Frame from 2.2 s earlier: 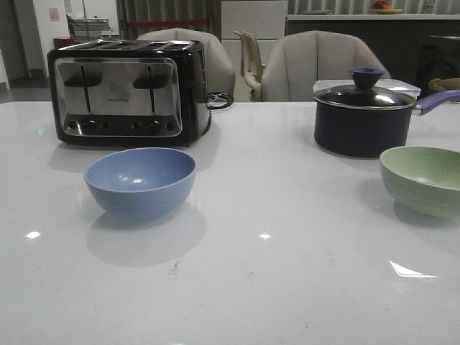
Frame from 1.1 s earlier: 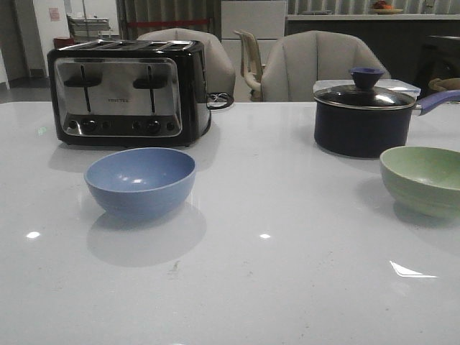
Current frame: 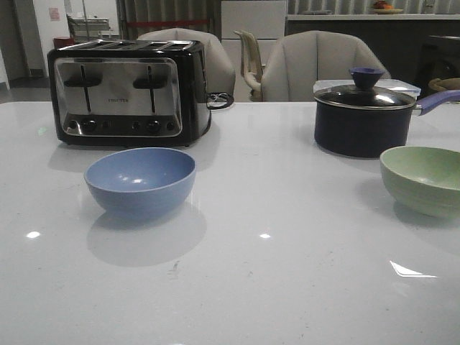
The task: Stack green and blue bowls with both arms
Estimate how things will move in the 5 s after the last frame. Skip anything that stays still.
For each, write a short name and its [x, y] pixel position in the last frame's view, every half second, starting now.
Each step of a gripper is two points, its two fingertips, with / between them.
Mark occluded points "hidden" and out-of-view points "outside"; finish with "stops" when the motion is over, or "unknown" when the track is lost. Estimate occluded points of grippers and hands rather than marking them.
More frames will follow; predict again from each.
green bowl: [430, 181] [430, 181] [430, 181] [430, 181] [430, 181] [429, 181] [427, 167] [384, 157] [284, 178] [230, 236] [230, 236]
robot's right gripper: outside outside outside outside outside [457, 189]/outside outside outside [312, 178]/[327, 177] [263, 224]/[283, 220] [267, 147]/[300, 144]

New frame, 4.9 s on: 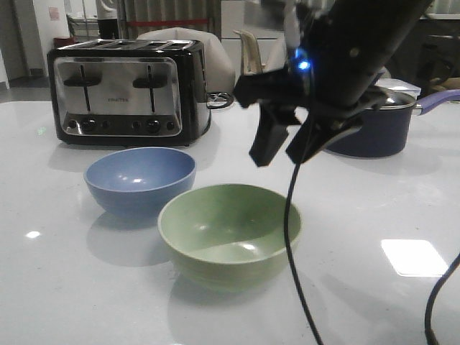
blue bowl: [140, 183] [140, 183] [140, 183] [140, 183] [140, 183] [140, 179] [138, 139] [143, 100] [191, 120] [226, 174] [226, 208]
robot's left gripper: outside outside outside outside/[2, 96] [55, 149]/[99, 154] [82, 190]/[115, 195] [99, 180]/[108, 181] [86, 84]/[96, 83] [160, 110]/[170, 110] [184, 185]/[194, 186] [175, 173]/[211, 175]
robot's right gripper: [258, 162]/[290, 160] [428, 65]/outside outside outside outside outside outside outside outside outside outside

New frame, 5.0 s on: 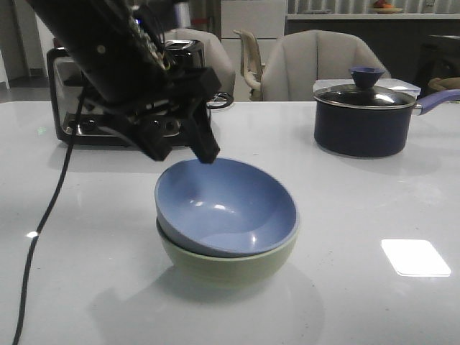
robot's left gripper: [174, 165]/[210, 167] [109, 5]/outside outside outside outside outside outside outside outside outside outside

